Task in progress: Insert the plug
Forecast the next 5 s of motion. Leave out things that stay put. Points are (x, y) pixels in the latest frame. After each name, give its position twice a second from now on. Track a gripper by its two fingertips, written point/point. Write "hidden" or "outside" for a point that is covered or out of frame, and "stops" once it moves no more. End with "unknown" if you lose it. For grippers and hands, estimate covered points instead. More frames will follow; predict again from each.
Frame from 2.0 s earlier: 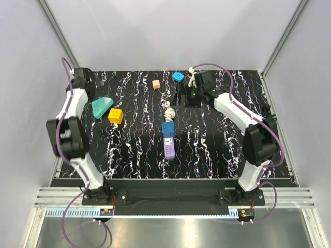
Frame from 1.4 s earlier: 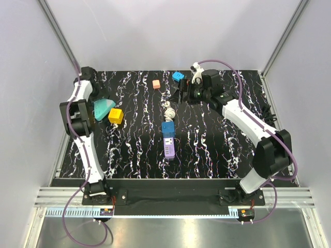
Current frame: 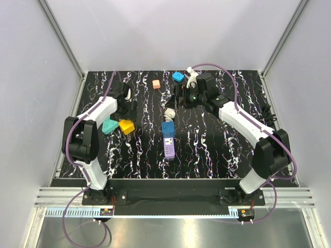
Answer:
yellow cube plug adapter: (127, 127) (128, 130) (129, 131) (136, 120) (144, 116) (150, 119) (154, 121) (158, 123) (158, 124) (156, 127) (151, 121)
robot's left gripper: (120, 121)/(134, 122) (121, 124)/(136, 124) (121, 133)/(136, 130) (125, 126)/(136, 124) (141, 120)/(151, 123) (143, 121)/(153, 125) (143, 123)/(154, 126) (141, 118)/(149, 115) (150, 125)/(154, 123) (156, 127)/(158, 125) (151, 114)/(158, 116)
robot's right gripper: (166, 106)/(179, 104) (165, 106)/(178, 105) (165, 107)/(177, 105) (164, 107)/(176, 106) (154, 101)/(163, 104) (145, 120)/(155, 119) (148, 121)/(155, 117) (159, 129)/(163, 117) (160, 131)/(161, 116) (159, 135)/(159, 120) (163, 142)/(165, 122)

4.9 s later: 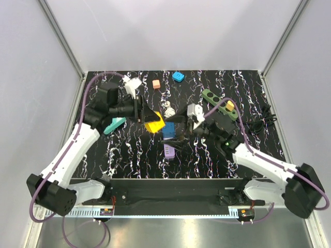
yellow cube plug adapter: (154, 122) (123, 109) (136, 113) (148, 123) (150, 111) (150, 112) (152, 115) (154, 124) (154, 128) (150, 127) (129, 117)
robot's left gripper: (153, 117)/(160, 118) (120, 100)/(129, 107) (138, 105)/(143, 115) (150, 115)/(154, 125) (146, 104)/(150, 104) (148, 106)/(150, 105) (151, 110)/(153, 111) (152, 120)/(155, 122) (153, 124)/(156, 126) (150, 123)/(154, 125) (125, 105)/(133, 114)
robot's right gripper: (161, 140)/(164, 120) (177, 145)/(182, 126) (170, 139)/(178, 124) (163, 137)/(169, 120) (161, 126)/(170, 105) (146, 126)/(153, 104) (149, 123)/(154, 108) (152, 131)/(154, 116) (153, 135)/(154, 119) (152, 138)/(154, 117) (167, 153)/(172, 130)

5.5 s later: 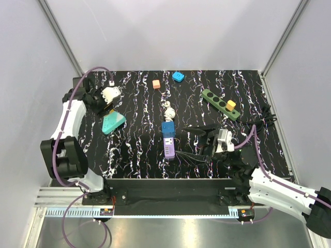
yellow cube plug adapter: (108, 108) (88, 116) (100, 120) (123, 130) (127, 113) (128, 111) (128, 112) (128, 112) (128, 111) (129, 110) (131, 110)
teal triangular power strip: (112, 121) (112, 121) (117, 121) (138, 122) stops
robot's left gripper: (103, 103)/(109, 113) (84, 111)/(93, 117) (96, 117)/(106, 121) (119, 125)/(127, 131) (125, 105)/(130, 115) (128, 107)/(130, 117) (128, 107)/(130, 117) (129, 106)/(130, 115) (128, 106)/(130, 115) (131, 105)/(132, 113) (133, 106)/(134, 114)

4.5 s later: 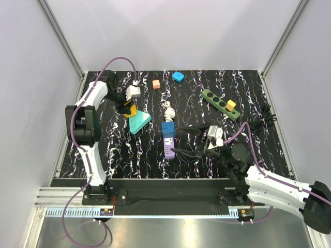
robot's left gripper: (130, 105)/(131, 113) (133, 106)/(134, 114) (133, 106)/(135, 114) (133, 106)/(135, 114) (133, 108)/(135, 121) (129, 99)/(133, 114) (116, 74)/(132, 82) (128, 96)/(128, 96) (132, 108)/(132, 108) (123, 101)/(128, 101) (117, 112)/(135, 112)
robot's right gripper: (172, 147)/(180, 128) (172, 147)/(180, 127) (173, 146)/(181, 126) (173, 146)/(182, 127) (173, 146)/(182, 126) (173, 146)/(181, 127) (171, 145)/(180, 127) (171, 145)/(181, 127) (171, 144)/(181, 126) (169, 126)/(184, 114) (170, 81)/(186, 80)

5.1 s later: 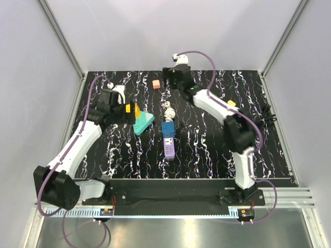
small pink plug: (156, 84) (156, 84) hidden hidden (156, 84) (156, 84) (157, 84) (158, 85) (181, 93) (197, 100) (198, 100)
purple power strip: (169, 143) (169, 143) (169, 143) (169, 143) (169, 143) (169, 143) (169, 143) (169, 143) (168, 146) (167, 149) (167, 149)
dark blue cube adapter: (168, 129) (168, 129) (168, 129) (168, 129) (168, 129) (168, 129) (168, 129) (168, 129) (168, 132) (167, 136) (167, 136)
robot's left gripper: (117, 118)/(135, 118) (115, 112)/(133, 112) (115, 111)/(134, 112) (118, 109)/(134, 107) (136, 66)/(136, 66) (145, 78)/(145, 78) (151, 82)/(151, 82) (155, 82)/(155, 82) (187, 99)/(187, 99) (175, 82)/(175, 82) (135, 97)/(148, 98)
robot's right gripper: (163, 81)/(179, 79) (153, 85)/(164, 85) (147, 88)/(159, 86) (149, 86)/(161, 84) (181, 71)/(195, 67) (193, 95)/(206, 89) (193, 97)/(206, 90) (195, 97)/(209, 89) (199, 95)/(214, 88) (197, 94)/(214, 94) (191, 96)/(203, 94)

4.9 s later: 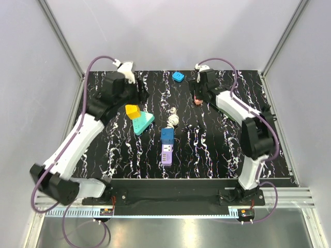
small pink plug: (198, 100) (198, 100) (198, 100) (193, 96) (175, 86) (150, 99) (154, 93) (155, 96) (155, 97) (153, 98) (152, 98)
robot's left gripper: (138, 94)/(149, 94) (138, 115)/(149, 117) (136, 116)/(148, 120) (131, 115)/(143, 117) (132, 110)/(144, 112) (147, 106)/(160, 111) (148, 103)/(160, 107) (151, 101)/(162, 104) (149, 99)/(161, 102) (148, 97)/(159, 100) (150, 98)/(158, 100)
robot's right gripper: (191, 96)/(204, 94) (194, 96)/(204, 93) (192, 99)/(201, 95) (193, 97)/(198, 96) (175, 82)/(180, 85) (148, 93)/(150, 99) (155, 85)/(155, 91) (156, 90)/(156, 96) (154, 93)/(155, 99) (153, 94)/(153, 100) (152, 95)/(152, 100)

